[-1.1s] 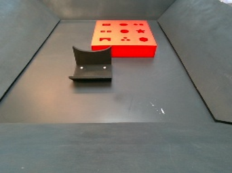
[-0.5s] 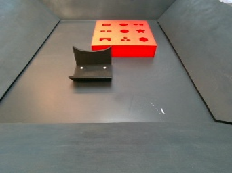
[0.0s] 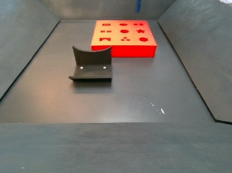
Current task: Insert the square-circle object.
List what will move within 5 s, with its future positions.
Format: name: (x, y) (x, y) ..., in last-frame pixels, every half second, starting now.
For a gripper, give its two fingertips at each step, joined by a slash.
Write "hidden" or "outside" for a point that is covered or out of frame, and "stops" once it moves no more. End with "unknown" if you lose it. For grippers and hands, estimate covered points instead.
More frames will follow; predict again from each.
blue square-circle peg: (139, 1) (140, 4) (140, 7) (139, 8) (140, 9) (140, 10) (141, 11) (141, 12) (140, 13) (140, 14) (140, 17)
robot gripper: outside outside (142, 4)/(139, 3) (141, 6)/(139, 5) (140, 7)/(140, 5) (141, 8)/(140, 6) (141, 9)/(141, 7) (141, 10)/(141, 9) (141, 11)/(140, 10) (141, 13)/(140, 12) (141, 16)/(140, 15)

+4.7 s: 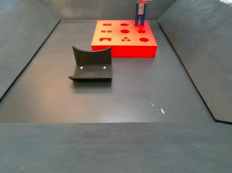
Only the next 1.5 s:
blue square-circle peg: (141, 15) (140, 18) (140, 20) (140, 21)
robot gripper: (141, 14)/(140, 13) (140, 17)/(140, 16) (140, 20)/(140, 19) (140, 21)/(140, 19)

